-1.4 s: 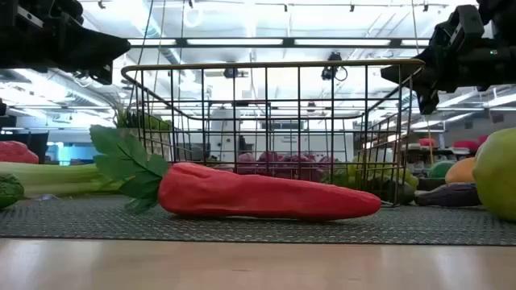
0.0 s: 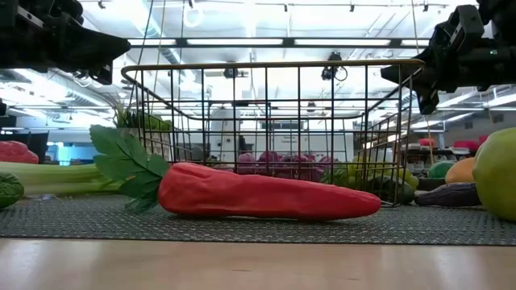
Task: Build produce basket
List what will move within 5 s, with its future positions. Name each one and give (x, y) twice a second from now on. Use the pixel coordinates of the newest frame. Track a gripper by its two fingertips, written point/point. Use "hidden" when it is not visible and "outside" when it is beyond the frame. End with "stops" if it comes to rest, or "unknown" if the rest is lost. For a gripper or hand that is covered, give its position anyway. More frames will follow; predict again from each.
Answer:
robot's left gripper: (131, 47)/(130, 46) (132, 48)/(130, 46) (132, 48)/(130, 46) outside outside outside outside outside (171, 18)/(175, 2) (150, 41)/(162, 20) (144, 41)/(156, 21)
robot's right gripper: (380, 75)/(380, 77) (380, 75)/(380, 77) (380, 75)/(380, 76) (380, 75)/(380, 77) (379, 63)/(379, 65) (382, 13)/(382, 15) (355, 31)/(355, 32) outside (383, 88)/(386, 92) (419, 137)/(427, 138) (485, 174)/(481, 171)

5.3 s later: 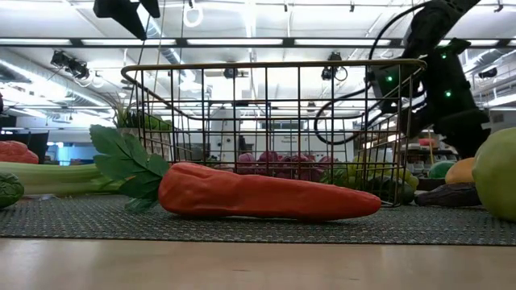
dark green cucumber: (443, 185) (438, 155) (433, 125) (359, 49) (326, 21) (292, 114) (270, 175) stops
robot's left gripper: (145, 40)/(158, 19) (145, 41)/(159, 20) (145, 41)/(159, 20) (145, 41)/(160, 21) (144, 41)/(160, 20) (137, 36)/(148, 9) (80, 53)/(93, 42) (36, 76)/(56, 74) outside/(10, 112) outside/(7, 143) outside/(26, 152)
robot's right gripper: (480, 178)/(478, 174) (482, 185)/(483, 181) (437, 131)/(440, 133) (332, 17)/(337, 30) (337, 5)/(343, 24) (326, 18)/(343, 54) (331, 19)/(350, 56) (335, 18)/(343, 57) (335, 29)/(339, 63) stops

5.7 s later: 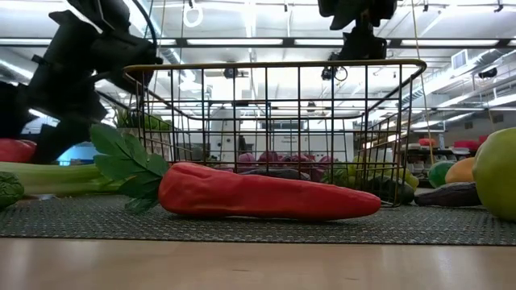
red bell pepper: (13, 158) (13, 158) (44, 144) (129, 80) (187, 31) (237, 19) (267, 15) (302, 103) (322, 157) (320, 160) (317, 163)
robot's left gripper: outside/(36, 175) outside/(32, 174) (43, 144)/(68, 150) (129, 80)/(151, 73) (186, 31)/(206, 11) (246, 9)/outside (258, 29)/outside (257, 30)/outside (256, 28)/outside (256, 22)/outside (238, 13)/outside
robot's right gripper: (336, 31)/(341, 64) (339, 37)/(343, 68) (347, 42)/(354, 72) (342, 26)/(352, 55) (361, 34)/(373, 61) (375, 13)/(387, 42) (377, 10)/(389, 40) (379, 10)/(387, 40) (375, 17)/(383, 45) (383, 6)/(389, 38) outside/(429, 22)

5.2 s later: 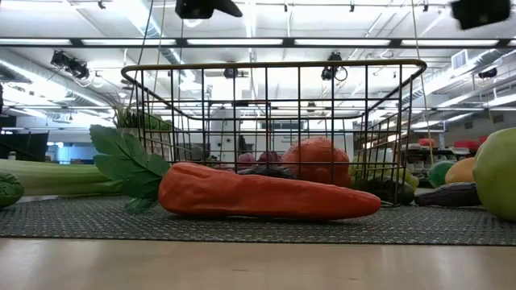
robot's left gripper: (239, 14)/outside outside outside outside outside outside outside outside outside outside outside
robot's right gripper: outside/(473, 29) outside outside outside outside outside outside outside outside outside outside

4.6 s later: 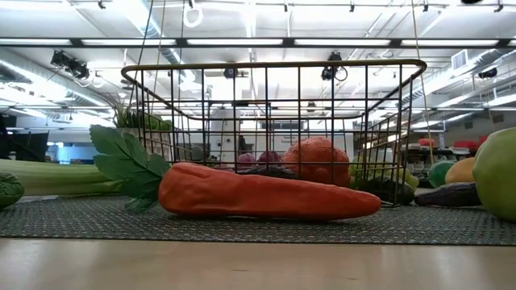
green apple: (511, 175) (502, 174) (502, 174) (503, 174) (503, 175) (503, 175) (503, 175) (499, 174) (492, 173) stops

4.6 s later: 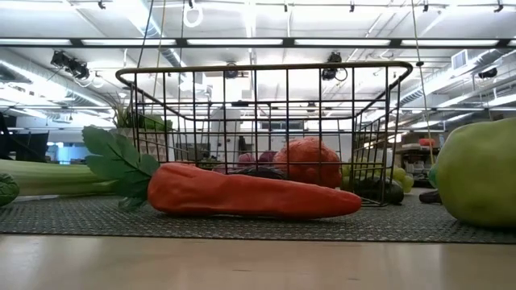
green apple: (490, 173) (490, 173) (490, 173) (490, 173) (491, 174) (499, 172) (513, 148) (514, 89) hidden (292, 16) (297, 32)
robot's right gripper: outside outside (481, 45)/(472, 100) (475, 101)/(471, 146) (494, 142)/(482, 182) outside/(497, 189) outside outside outside outside/(301, 26) (286, 15)/(309, 45)

